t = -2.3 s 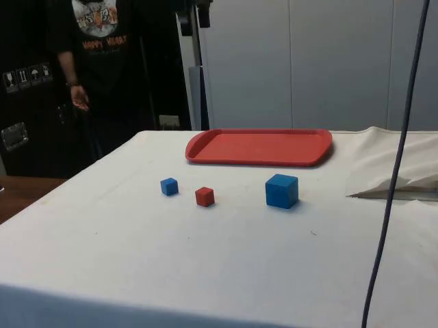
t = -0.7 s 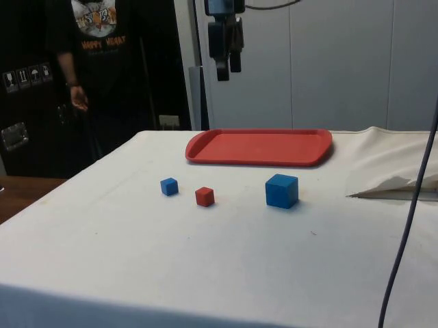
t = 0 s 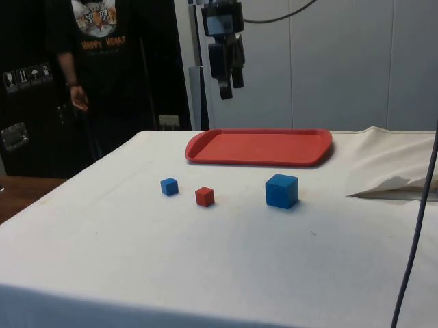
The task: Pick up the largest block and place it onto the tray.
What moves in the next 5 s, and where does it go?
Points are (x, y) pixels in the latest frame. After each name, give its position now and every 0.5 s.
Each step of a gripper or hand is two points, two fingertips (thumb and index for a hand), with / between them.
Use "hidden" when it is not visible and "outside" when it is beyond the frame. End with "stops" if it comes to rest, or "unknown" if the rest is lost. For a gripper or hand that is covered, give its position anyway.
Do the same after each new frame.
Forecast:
robot gripper: (227, 98)/(239, 87) (231, 102)/(243, 92) (242, 107)/(255, 95) (251, 125)/(264, 109) (257, 142)/(271, 125) (262, 158)/(278, 139) (267, 171)/(284, 151) (272, 181)/(288, 161) (273, 187)/(290, 168) (275, 193)/(294, 175) (280, 198)/(295, 183)

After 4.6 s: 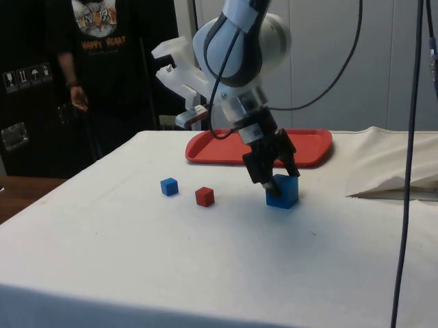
large blue cube: (282, 191) (283, 191) (278, 186) (267, 170) (252, 153) (237, 137) (232, 126) (233, 118) (237, 113) (243, 113) (248, 116)
robot gripper: (276, 195)/(295, 176) (282, 199)/(296, 184) (278, 195)/(291, 181) (267, 179)/(280, 166) (251, 162)/(265, 149) (235, 146)/(250, 134) (230, 134)/(244, 124) (230, 126)/(244, 115) (235, 121)/(249, 112) (240, 120)/(254, 112) (246, 122)/(258, 115)

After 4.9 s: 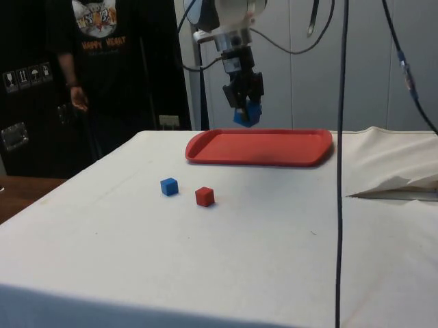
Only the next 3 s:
large blue cube: (248, 114) (249, 123) (251, 133) (252, 139) stops
robot gripper: (246, 120)/(258, 113) (247, 129)/(259, 122) (249, 138)/(260, 132) (250, 144)/(262, 138) (247, 142)/(264, 133) (243, 132)/(262, 123) (240, 122)/(259, 113)
human hand: (88, 105)/(87, 111) (87, 104)/(86, 110) (87, 103)/(86, 109) (93, 95)/(92, 102) (96, 92)/(95, 99) (94, 92)/(92, 99) (92, 92)/(90, 99)

